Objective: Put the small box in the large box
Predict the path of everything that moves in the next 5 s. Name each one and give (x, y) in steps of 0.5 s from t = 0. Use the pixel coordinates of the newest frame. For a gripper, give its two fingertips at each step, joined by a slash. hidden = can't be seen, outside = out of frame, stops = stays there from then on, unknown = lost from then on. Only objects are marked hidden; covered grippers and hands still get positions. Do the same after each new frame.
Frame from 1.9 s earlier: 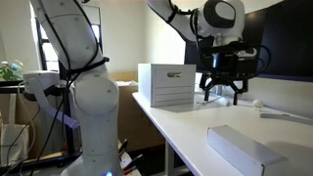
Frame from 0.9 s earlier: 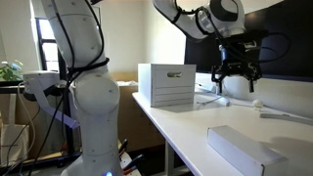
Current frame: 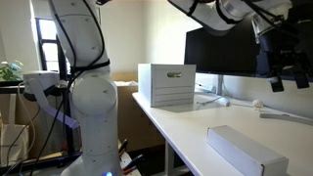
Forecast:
gripper: (305, 88)/(281, 91) outside outside (311, 112)/(290, 111) (301, 115)/(269, 112) (294, 115)/(265, 112) (268, 118)/(244, 116) (249, 121)/(227, 120) (242, 126)/(221, 125) (238, 131)/(217, 130) (238, 131)/(217, 130)

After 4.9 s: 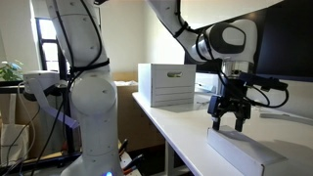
gripper: (238, 131)/(217, 130) (238, 131)/(217, 130) (249, 136)/(220, 133) (245, 142)/(216, 140) (244, 138)/(218, 139) (253, 131)/(227, 135) (250, 135)/(226, 140) (250, 138)/(227, 143) (250, 141)/(227, 145) (250, 138)/(228, 143) (253, 136)/(230, 141)

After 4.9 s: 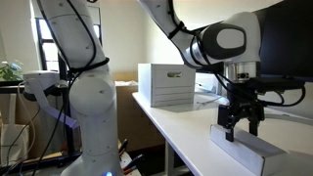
small white cardboard box: (247, 149) (247, 149) (249, 148) (250, 148) (249, 144) (246, 137) (237, 124) (228, 110) (216, 99) (205, 88) (196, 79)
gripper: (253, 136)/(230, 140) (252, 138)/(229, 142) (246, 143)/(225, 146) (248, 144)/(228, 146) (246, 141)/(228, 143) (244, 135)/(226, 137) (238, 122)/(220, 123) (229, 111)/(211, 110) (218, 100)/(200, 99) (208, 91)/(191, 91) (201, 83)/(185, 83)

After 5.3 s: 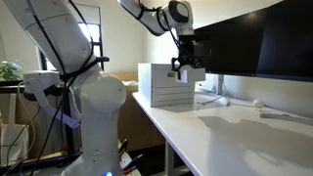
small white cardboard box: (190, 75) (185, 68) (184, 64) (184, 62) (184, 55) (183, 48) (181, 46) (178, 47) (176, 53) (178, 59) (181, 61)
gripper: (195, 79)/(180, 80) (191, 69)/(177, 72) (190, 66)/(176, 68) (189, 66)/(175, 68) (189, 58)/(175, 61) (187, 50)/(174, 53) (184, 47)/(173, 50) (181, 50)/(171, 52) (178, 56)/(169, 57) (180, 60)/(172, 61) (183, 63)/(175, 64)

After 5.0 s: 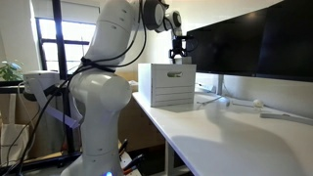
gripper: (183, 63)/(175, 64) (186, 63)/(177, 64) (186, 63)/(177, 64) (186, 63)/(176, 64) (187, 63)/(176, 63) (186, 62)/(175, 63) (184, 59)/(174, 60) (183, 56)/(172, 57) (181, 53)/(171, 54) (179, 50)/(168, 51) (177, 48)/(166, 50)

